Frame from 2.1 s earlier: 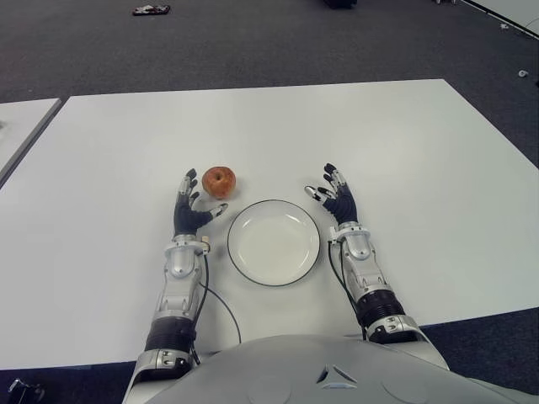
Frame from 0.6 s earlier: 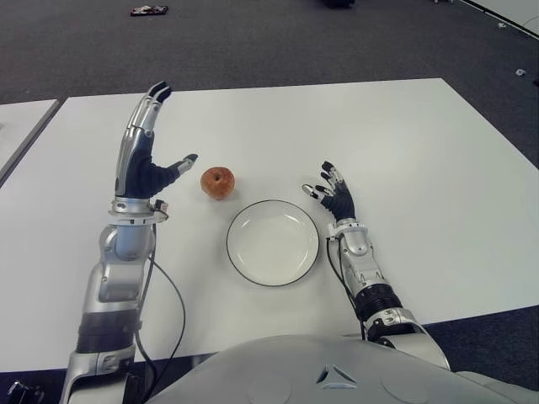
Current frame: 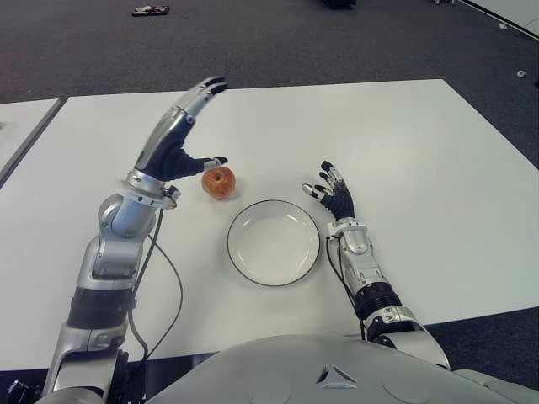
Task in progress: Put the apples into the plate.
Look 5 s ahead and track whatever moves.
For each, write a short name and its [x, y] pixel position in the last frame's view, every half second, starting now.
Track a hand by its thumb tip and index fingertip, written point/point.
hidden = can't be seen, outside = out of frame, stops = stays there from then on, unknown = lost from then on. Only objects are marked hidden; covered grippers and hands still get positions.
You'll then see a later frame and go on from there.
left robot hand: [227, 160]/[223, 79] [242, 176]/[252, 114] [237, 172]/[247, 114] [235, 177]/[243, 121] [232, 178]/[238, 123] [232, 180]/[237, 126] [232, 186]/[238, 133] [231, 192]/[239, 141] [231, 198]/[241, 151] [226, 199]/[235, 154] [224, 197]/[233, 153]

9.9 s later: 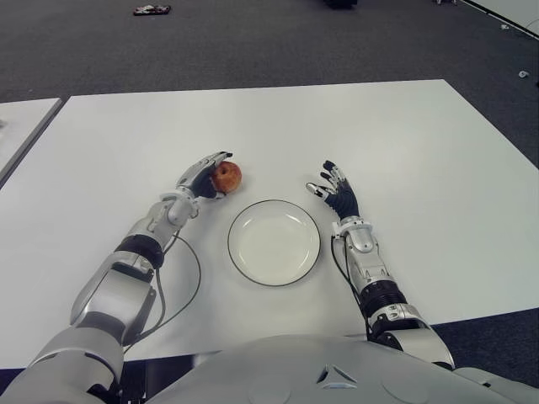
red apple: [226, 178] [226, 178] [226, 178] [229, 179] [234, 175] [235, 171] [236, 170] [237, 167] [231, 123] [237, 97] [259, 94]
left robot hand: [225, 195]/[232, 155] [225, 195]/[232, 155] [226, 196]/[234, 157] [228, 196]/[238, 162] [237, 192]/[240, 157] [239, 188]/[239, 153] [241, 188]/[240, 152] [242, 184]/[240, 148] [241, 145]/[233, 99] [248, 125]/[237, 66] [268, 130]/[264, 56]

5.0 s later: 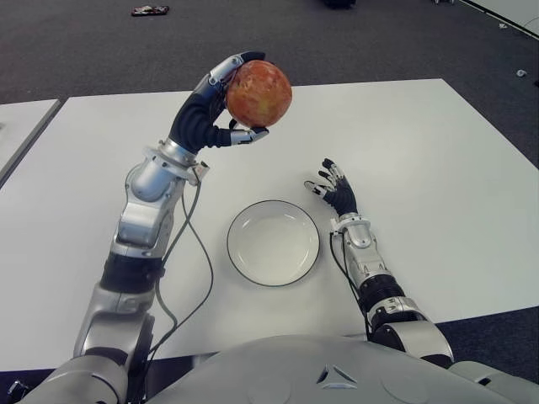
red apple: [259, 94] [284, 122] [276, 148] [268, 174] [263, 186] [261, 189] [259, 192] [262, 196] [267, 203] [269, 209] [270, 214]
left robot hand: [268, 130]/[264, 56] [291, 159]/[294, 84] [278, 179]/[288, 118] [266, 198]/[282, 152] [260, 208]/[278, 168] [257, 210]/[276, 172] [255, 213]/[274, 175] [258, 217]/[277, 178] [261, 224]/[283, 185] [263, 231]/[286, 192] [263, 235]/[287, 197]

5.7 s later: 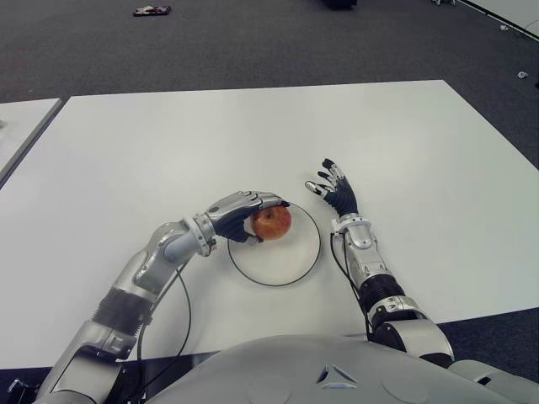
red apple: [271, 221] [277, 228] [278, 232] [277, 228] [283, 238] [297, 254] [299, 250] stops
left robot hand: [263, 241]/[289, 205] [267, 249]/[297, 212] [267, 255]/[300, 216] [266, 253]/[298, 212] [262, 253]/[297, 205] [262, 252]/[296, 196] [261, 248]/[293, 194] [261, 242]/[290, 190] [250, 198]/[254, 135] [229, 157]/[203, 87] [208, 147]/[160, 85]

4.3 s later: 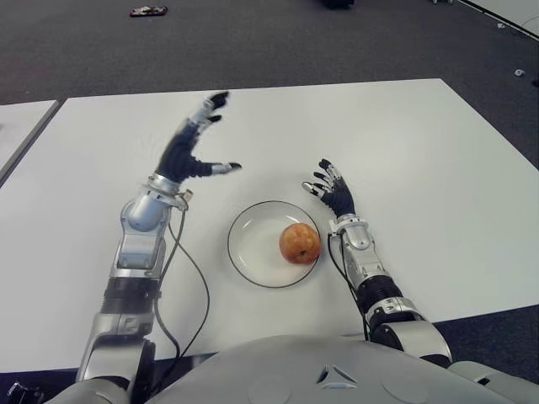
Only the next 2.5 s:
left robot hand: [241, 167]/[227, 93] [212, 143]/[166, 77] [200, 152]/[151, 97] [209, 166]/[163, 118] [216, 186]/[176, 142] [223, 206]/[189, 167]

